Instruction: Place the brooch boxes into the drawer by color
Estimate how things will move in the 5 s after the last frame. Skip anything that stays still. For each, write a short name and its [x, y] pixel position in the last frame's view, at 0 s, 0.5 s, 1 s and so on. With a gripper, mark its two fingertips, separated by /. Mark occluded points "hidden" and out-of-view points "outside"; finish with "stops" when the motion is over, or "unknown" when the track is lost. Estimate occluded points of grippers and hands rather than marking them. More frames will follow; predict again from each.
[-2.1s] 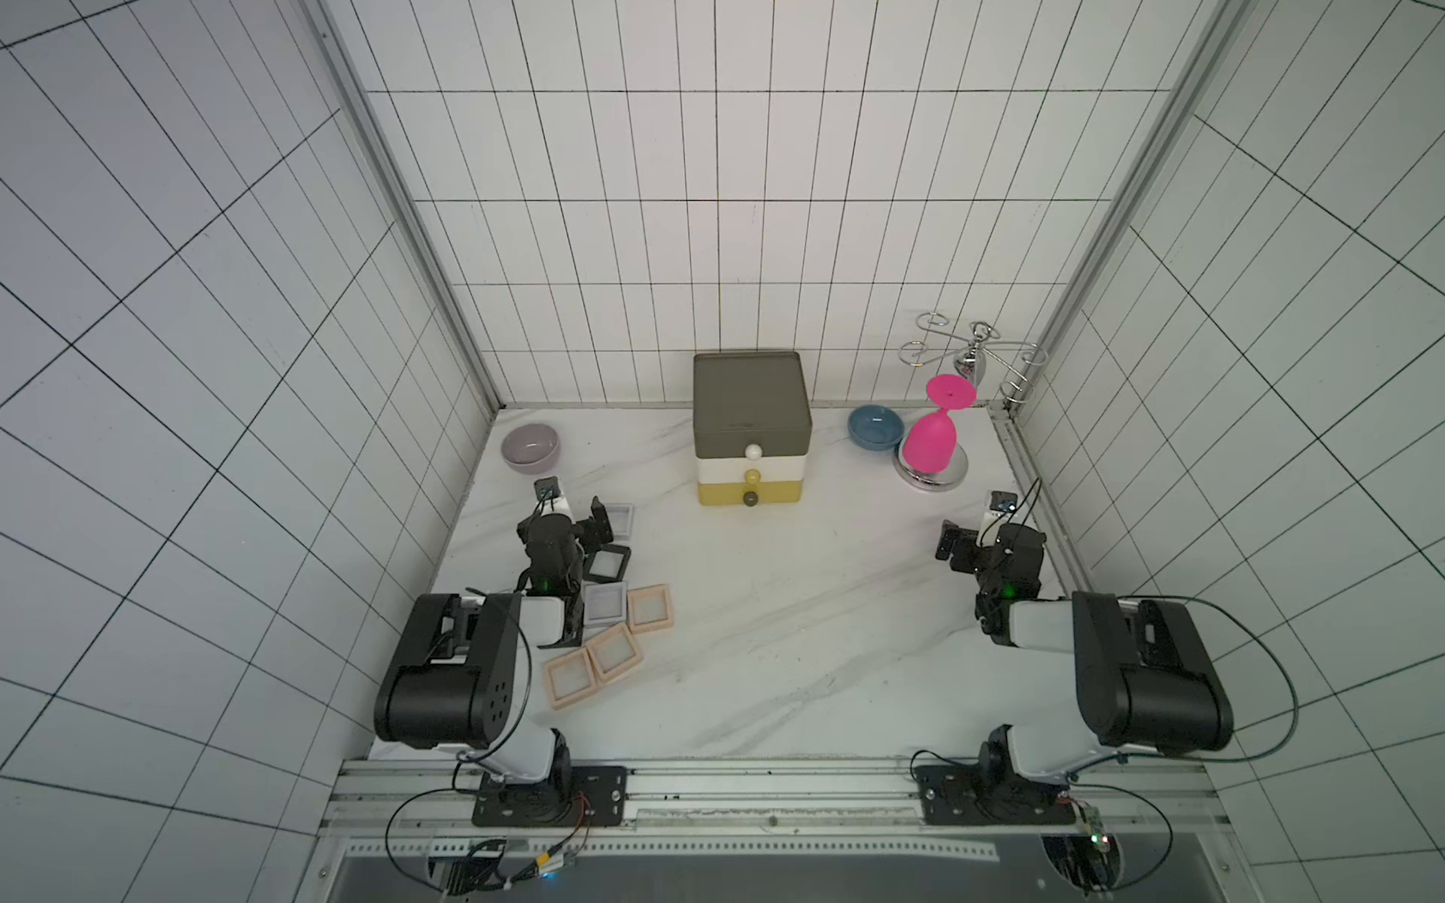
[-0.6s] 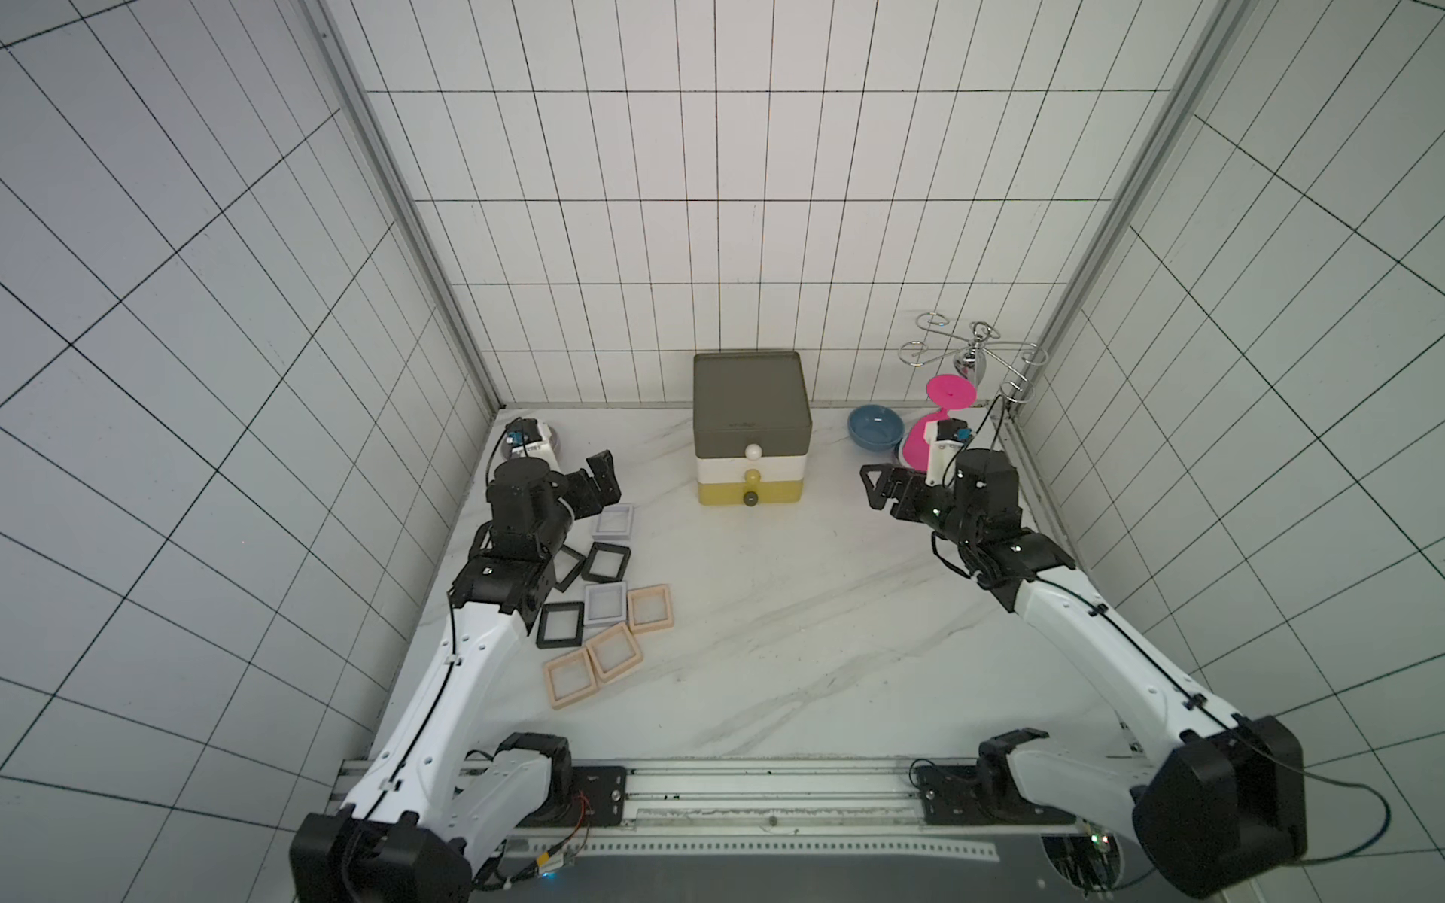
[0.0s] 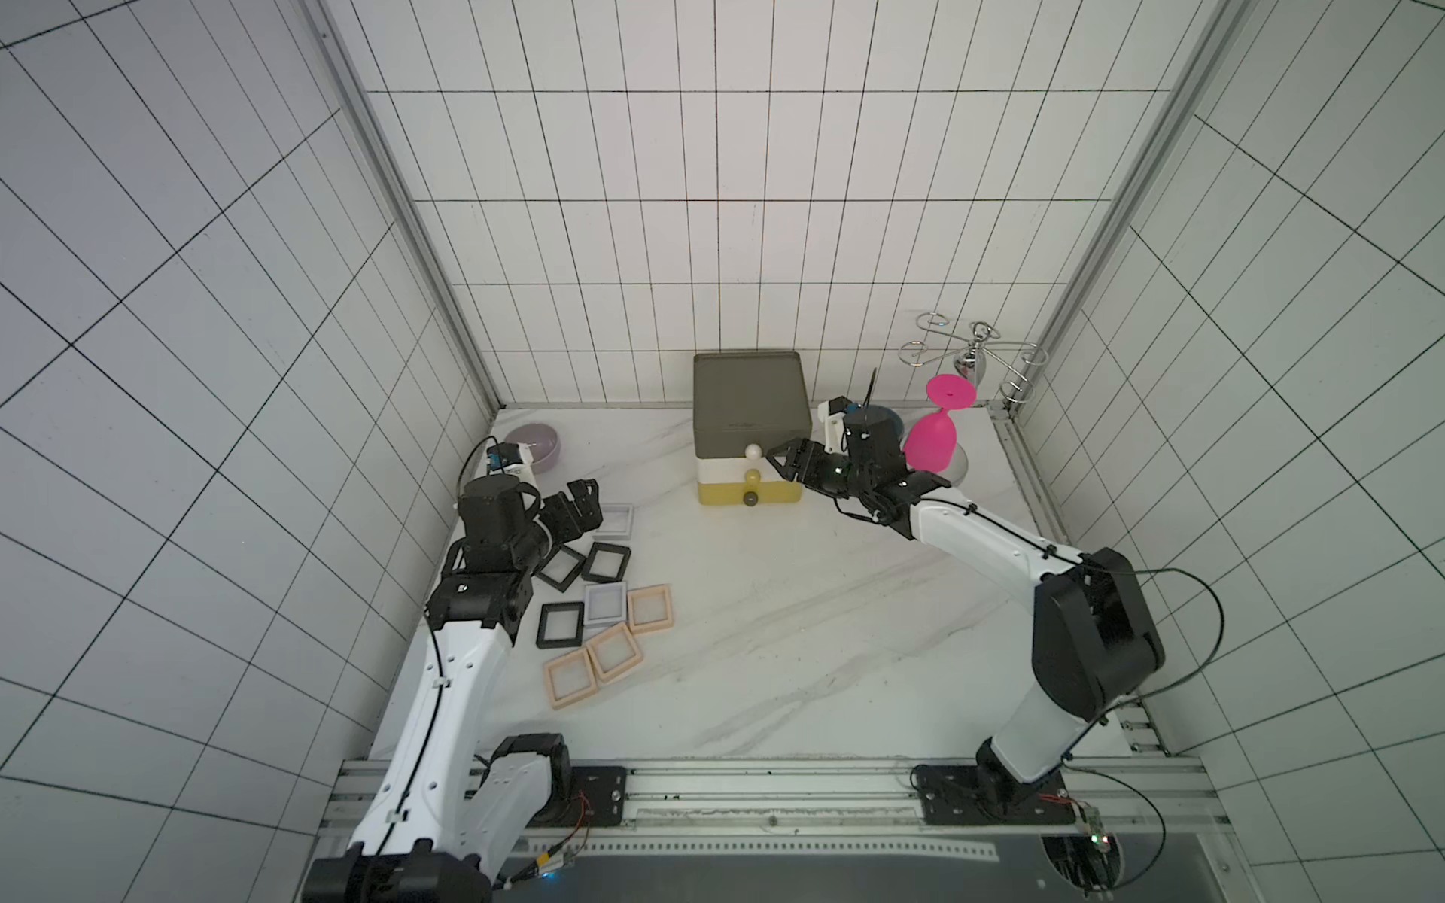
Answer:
olive drawer with white knob: [752, 420] [752, 420] [752, 420] [752, 426] [753, 441] [754, 457] stops
robot's left gripper: [540, 504]/[593, 484] [539, 507]/[589, 485] [542, 508]/[591, 485] [542, 509]/[590, 485] [542, 513]/[590, 488] [538, 514]/[587, 489] [537, 517]/[585, 491] [544, 512]/[592, 487] [571, 519]/[624, 511] [577, 522]/[628, 519] [587, 522]/[636, 521]
robot's right gripper: [766, 455]/[793, 467] [741, 442]/[764, 454] [741, 447]/[760, 457] [743, 449]/[754, 455] [745, 467]/[756, 472] [747, 494]/[759, 499] [743, 505]/[756, 510] [742, 496]/[772, 503] [780, 575]/[815, 574] [798, 572]/[839, 571] [795, 577]/[838, 576]

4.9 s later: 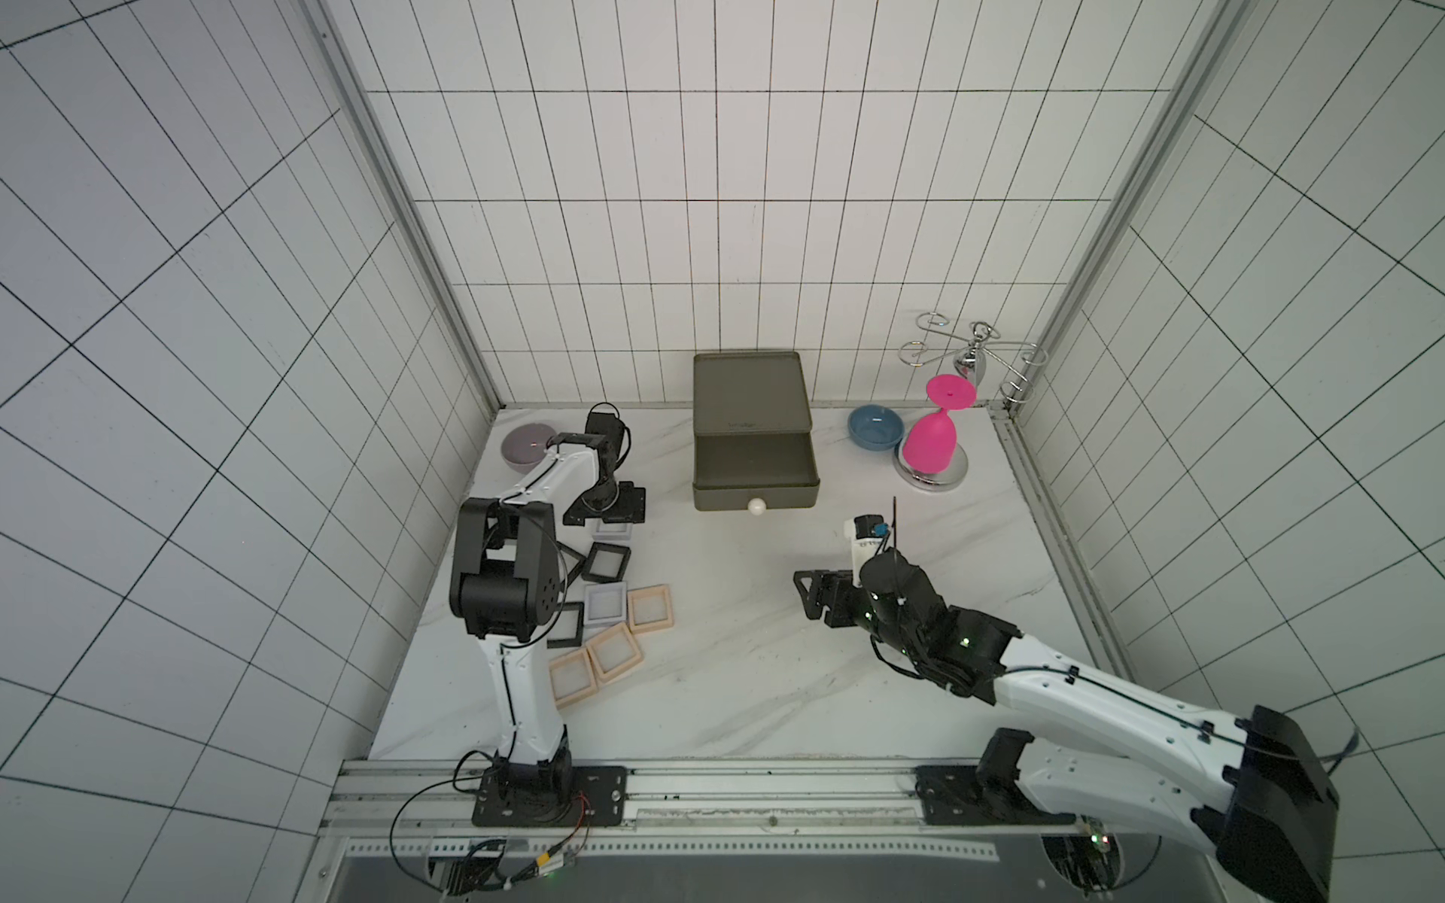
white brooch box: [614, 521] [612, 521] [612, 521] [612, 521] [637, 482] [704, 474] [720, 474] [727, 474] stops
robot's left gripper: [585, 522]/[635, 521] [593, 525]/[631, 524] [592, 527]/[632, 525] [595, 531]/[632, 530] [611, 483]/[652, 485] [681, 462]/[725, 469] [702, 464]/[746, 462] [708, 472]/[751, 470] [711, 470]/[755, 469] [710, 460]/[761, 459] [539, 477]/[599, 459]

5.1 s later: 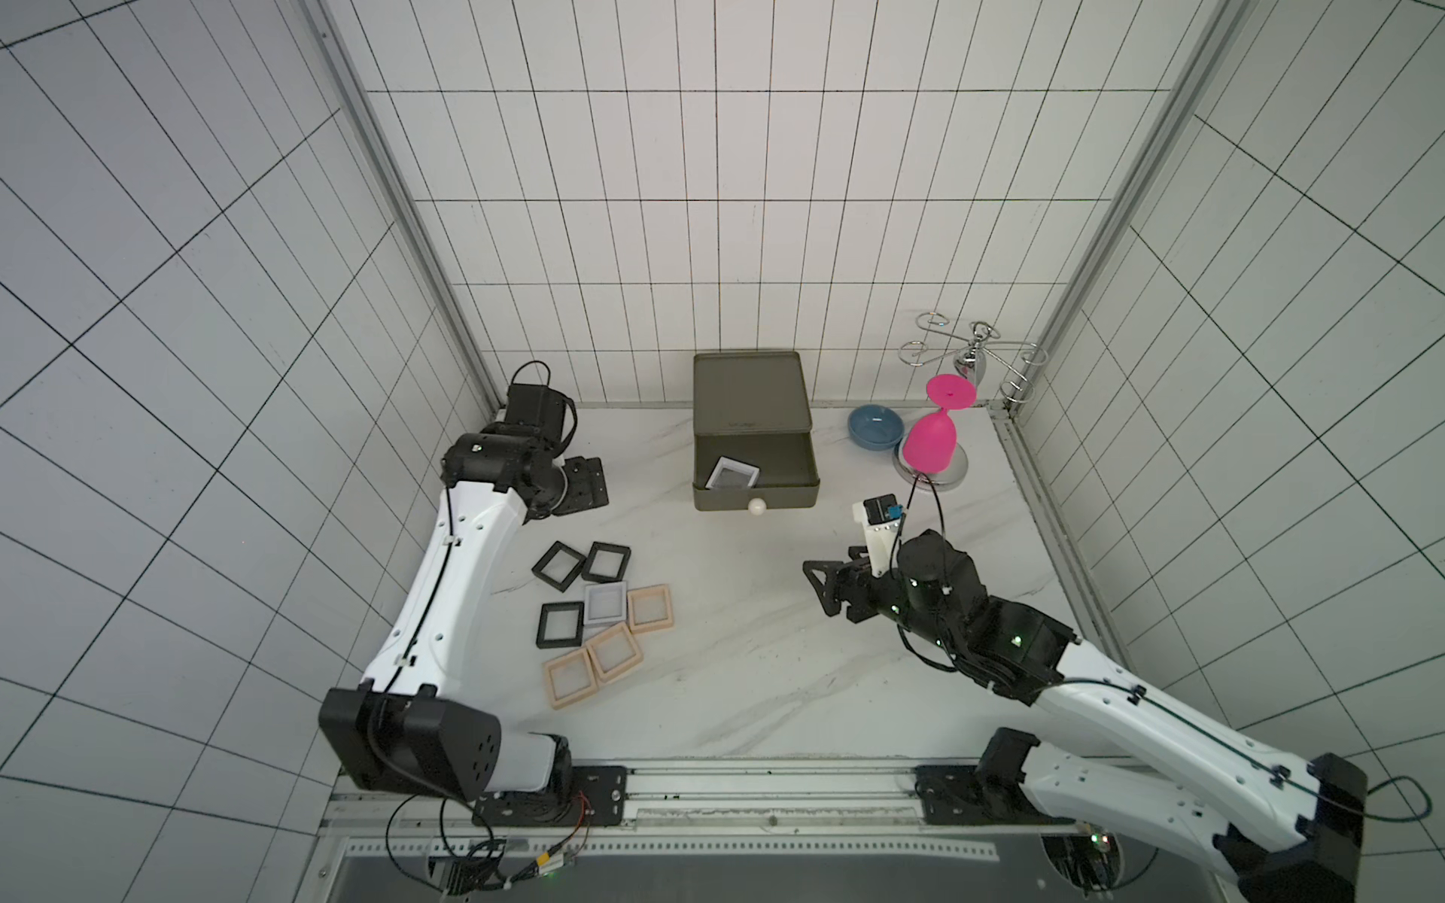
white brooch box: [605, 603] [605, 603] [605, 603] [605, 603] [605, 603] [604, 602] [604, 600] [605, 601] [603, 603] [603, 594] [645, 494]
robot's left gripper: [540, 507]/[599, 494] [524, 562]/[578, 543] [526, 573]/[571, 542] [538, 583]/[585, 556] [568, 597]/[617, 581] [579, 596]/[627, 586] [582, 590]/[629, 582] [583, 591]/[630, 583] [585, 598]/[624, 591] [585, 588]/[624, 581] [603, 484]/[645, 475]
robot's right gripper: [804, 566]/[849, 552] [798, 572]/[843, 559] [786, 587]/[828, 567] stops

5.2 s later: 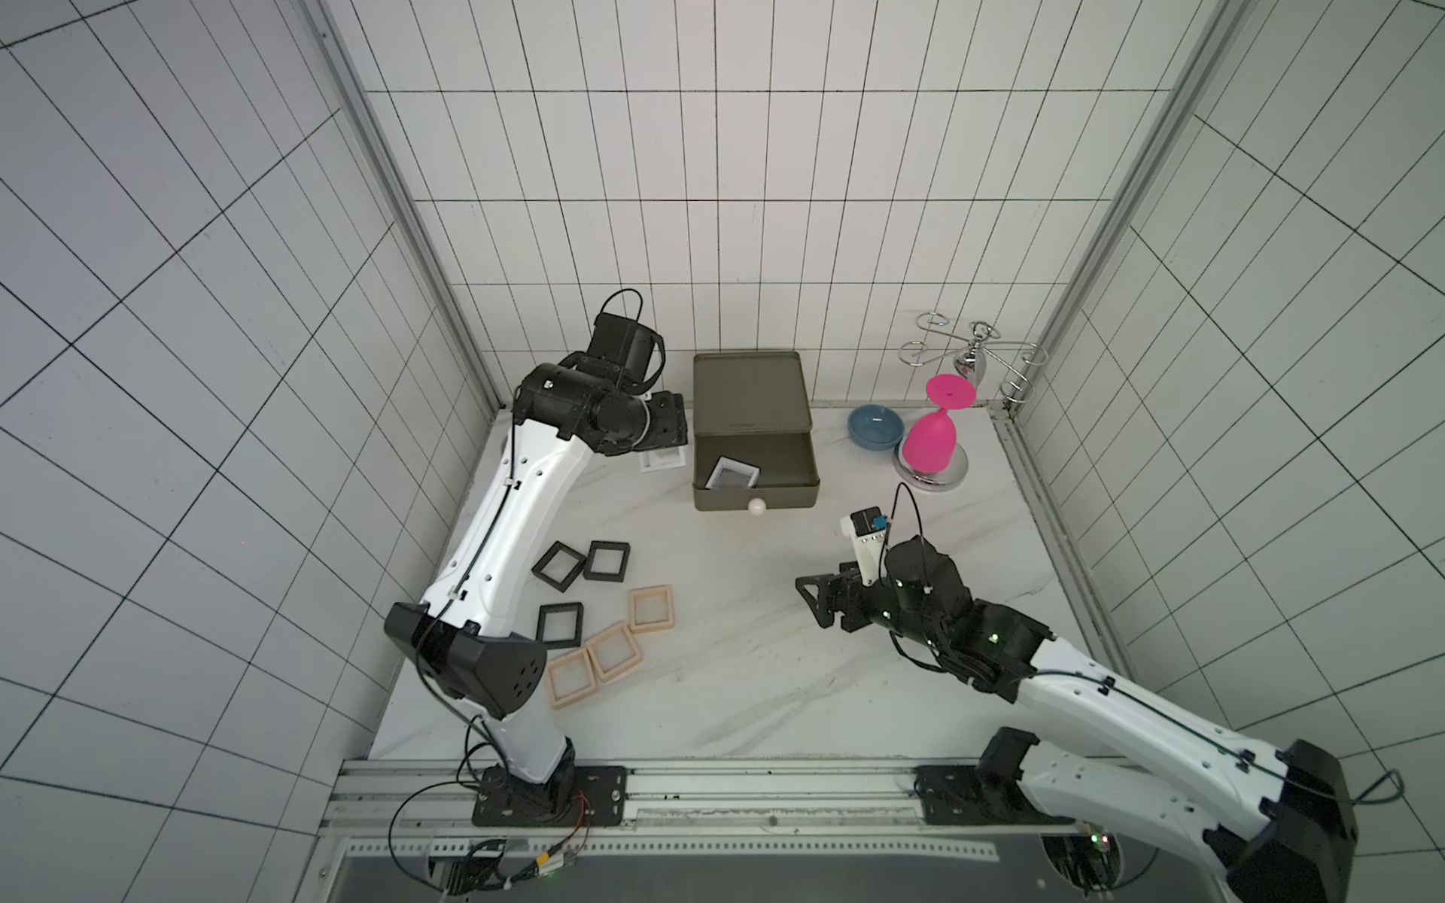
olive drawer with white knob: [754, 467] [754, 467] [754, 467] [754, 467] [754, 467] [755, 466] [755, 455] [754, 438] [754, 436] stops
white brooch box: [731, 474] [731, 474] [731, 474] [731, 474] [731, 474] [732, 472] [734, 461] [732, 445] [731, 442] [731, 442] hidden
white brooch box: [662, 454] [721, 462] [736, 471] [730, 470] [727, 470] [728, 468] [729, 456] [727, 442] [727, 440] [727, 440] hidden
robot's left gripper: [642, 436]/[686, 429] [720, 448]/[761, 446] [718, 456]/[759, 455] [713, 452]/[764, 451] [662, 412]/[718, 400] [545, 498]/[600, 478] [547, 497]/[601, 482] [553, 509]/[606, 495] [562, 506]/[614, 494] stops
robot's right gripper: [797, 583]/[840, 569] [812, 571]/[856, 560] [819, 576]/[863, 566] [820, 580]/[863, 569] [823, 551]/[827, 550] [794, 525]/[796, 524] [782, 480]/[784, 480] [767, 450]/[769, 450] [792, 451]/[794, 451] [787, 477]/[788, 477] [779, 451]/[780, 451]

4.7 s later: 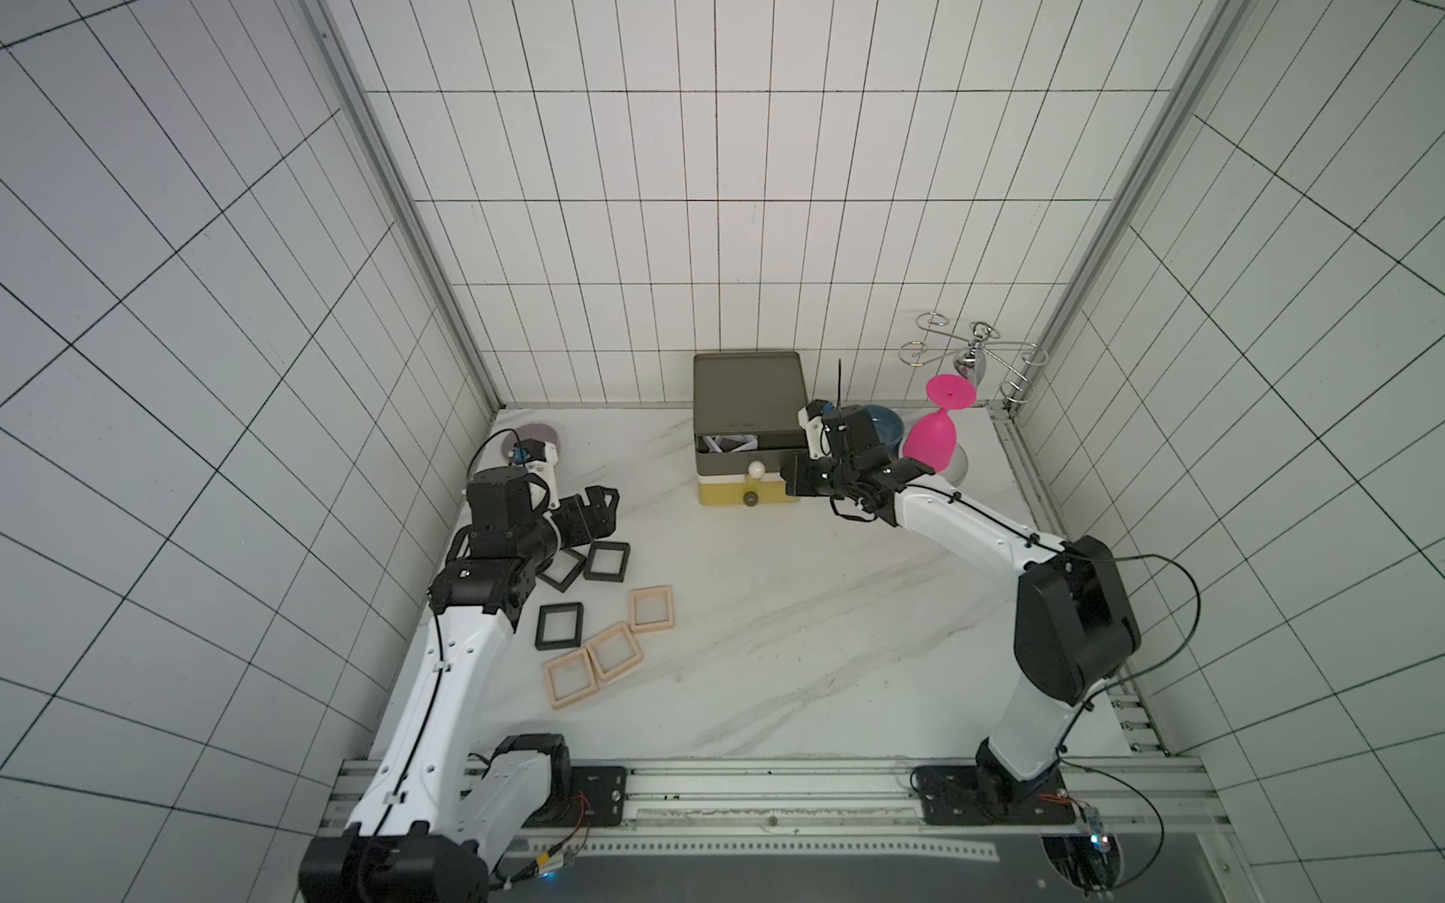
cream drawer with yellow knob: [752, 449] [752, 449] [752, 449] [752, 449] [752, 449] [752, 449] [752, 449] [752, 449] [752, 449] [752, 464] [752, 483]
robot's right gripper: [783, 470]/[785, 470] [776, 449]/[778, 449] [775, 455]/[794, 458] [774, 462]/[786, 476] [770, 467]/[776, 484] [755, 469]/[761, 486] [750, 464]/[757, 479] [749, 467]/[755, 481] [750, 469]/[753, 478] [751, 487]/[754, 495] [754, 515]/[757, 523]

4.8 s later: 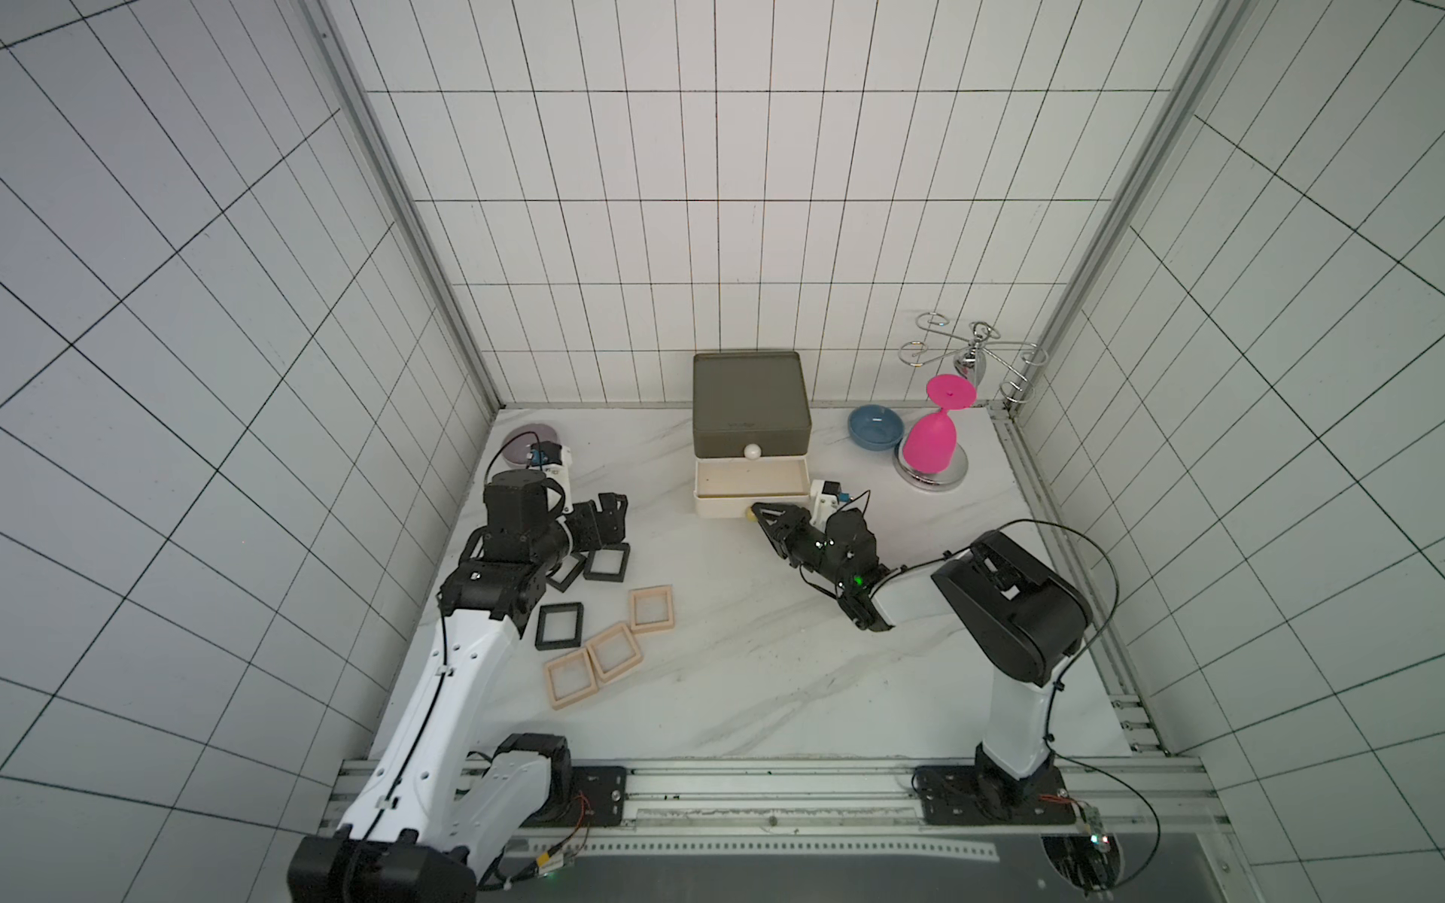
robot's left gripper: [571, 508]/[624, 500] [570, 508]/[624, 500] [570, 509]/[624, 500] [558, 516]/[611, 501] [533, 524]/[585, 500] [511, 528]/[564, 499] [509, 528]/[562, 500] [509, 528]/[562, 499] [510, 528]/[563, 499] [510, 527]/[563, 498] [506, 517]/[558, 485]
robot's right gripper: [753, 507]/[756, 516] [755, 524]/[759, 532] [752, 523]/[760, 538] [751, 523]/[767, 538] [687, 571]/[729, 567] [638, 609]/[685, 597] [624, 619]/[677, 603] [624, 616]/[675, 601] stops

